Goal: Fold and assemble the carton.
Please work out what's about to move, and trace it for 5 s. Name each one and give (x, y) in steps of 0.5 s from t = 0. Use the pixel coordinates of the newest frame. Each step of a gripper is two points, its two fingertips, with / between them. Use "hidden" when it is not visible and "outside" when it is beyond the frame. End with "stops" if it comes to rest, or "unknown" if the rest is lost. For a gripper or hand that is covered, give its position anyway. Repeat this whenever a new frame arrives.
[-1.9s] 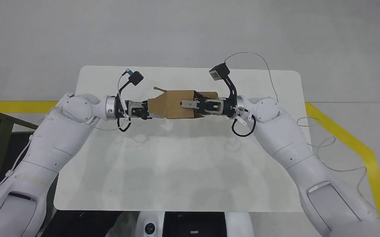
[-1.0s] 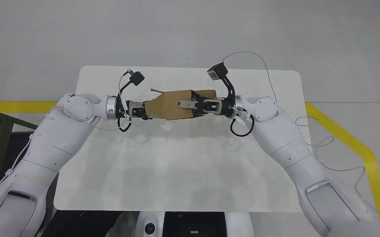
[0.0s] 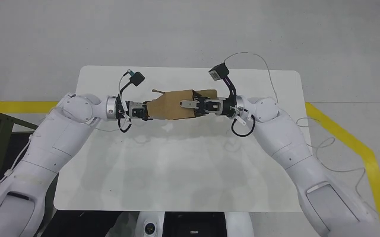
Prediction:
brown cardboard carton: (180, 104) (186, 111) (182, 119) (181, 116) (178, 115) (178, 116) (191, 107) (189, 107) (188, 107) (185, 111) (183, 112)
robot's left gripper: (163, 107)/(165, 117) (152, 96)/(154, 104) (154, 96)/(155, 102) (159, 101)/(161, 111) (161, 102)/(163, 113) (161, 102)/(163, 113) (156, 98)/(157, 107) (157, 99)/(159, 112) (157, 102)/(161, 113) (159, 103)/(163, 114) (161, 103)/(165, 115)
robot's right gripper: (180, 103)/(180, 103) (185, 110)/(185, 110) (181, 119)/(181, 119) (180, 113)/(180, 113) (177, 115)/(177, 115) (176, 115)/(176, 115) (189, 106)/(189, 106) (186, 105)/(186, 105) (185, 106)/(185, 106) (179, 110)/(179, 110) (175, 112)/(175, 112)

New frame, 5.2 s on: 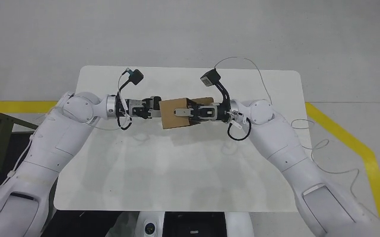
brown cardboard carton: (182, 113) (181, 113) (180, 113) (180, 113) (181, 112) (182, 112) (181, 113) (180, 112) (182, 116) (190, 123) (193, 126)
robot's left gripper: (162, 103)/(165, 116) (162, 105)/(166, 117) (163, 105)/(165, 116) (164, 106)/(164, 116) (164, 106)/(165, 116) (163, 105)/(163, 115) (164, 105)/(163, 113) (166, 107)/(164, 115) (163, 104)/(162, 113) (155, 91)/(158, 115) (160, 93)/(167, 130)
robot's right gripper: (174, 112)/(174, 112) (173, 112)/(173, 112) (174, 111)/(173, 111) (174, 111)/(174, 111) (176, 110)/(176, 110) (175, 111)/(175, 111) (177, 111)/(177, 111) (173, 111)/(173, 111) (176, 110)/(176, 110) (182, 121)/(182, 121) (185, 122)/(186, 124)

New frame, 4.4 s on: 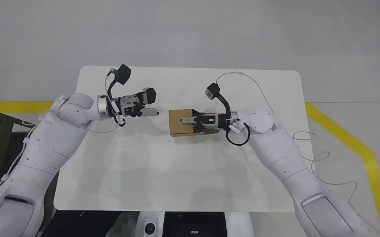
brown cardboard carton: (189, 123) (193, 125) (196, 128) (199, 130) (190, 131) (191, 130) (192, 131) (192, 131) (190, 132) stops
robot's left gripper: (156, 94)/(157, 114) (158, 90)/(166, 126) (165, 106)/(167, 144) (174, 111)/(174, 149) (167, 109)/(168, 145) (169, 112)/(170, 149) (172, 114)/(174, 150) (174, 112)/(178, 146) (177, 116)/(179, 151) stops
robot's right gripper: (181, 120)/(181, 120) (185, 123)/(186, 124) (187, 122)/(189, 125) (193, 124)/(195, 128) (184, 125)/(186, 128) (192, 126)/(195, 129) (205, 132)/(205, 132) (208, 142)/(208, 142) (199, 139)/(199, 139) (191, 137)/(191, 137) (193, 136)/(193, 136)

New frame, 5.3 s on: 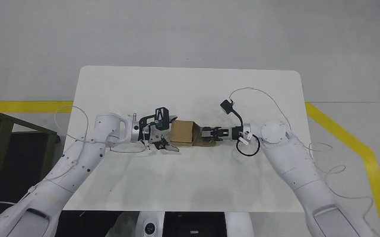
robot's right gripper: (200, 134)/(200, 134) (189, 133)/(189, 133) (179, 138)/(180, 138) (186, 135)/(186, 135) (202, 125)/(202, 125) (205, 129)/(209, 130) (207, 129)/(215, 130) (214, 137)/(219, 141) (212, 140)/(216, 145) (205, 137)/(209, 144) (204, 133)/(203, 140)

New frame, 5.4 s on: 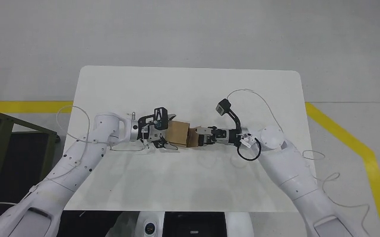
robot's right gripper: (197, 130)/(195, 138) (193, 132)/(192, 139) (186, 132)/(188, 138) (187, 137)/(189, 140) (187, 139)/(189, 141) (187, 137)/(189, 139) (187, 137)/(190, 139) (188, 134)/(189, 136) (186, 133)/(191, 137) (191, 129)/(200, 137) (194, 131)/(199, 139)

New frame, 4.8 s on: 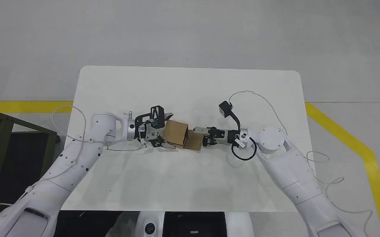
robot's left gripper: (172, 115)/(174, 150) (172, 115)/(174, 150) (172, 115)/(174, 150) (172, 115)/(174, 150) (172, 115)/(174, 150) (173, 115)/(175, 150) (173, 116)/(176, 151) (173, 116)/(176, 151) (173, 116)/(175, 151) (170, 113)/(174, 148) (160, 103)/(166, 138)
robot's right gripper: (195, 129)/(201, 139) (196, 133)/(198, 138) (194, 136)/(196, 140) (193, 136)/(194, 139) (191, 138)/(192, 140) (189, 136)/(191, 138) (187, 136)/(189, 138) (182, 136)/(185, 138) (185, 133)/(188, 136) (192, 133)/(194, 135) (199, 130)/(199, 130)

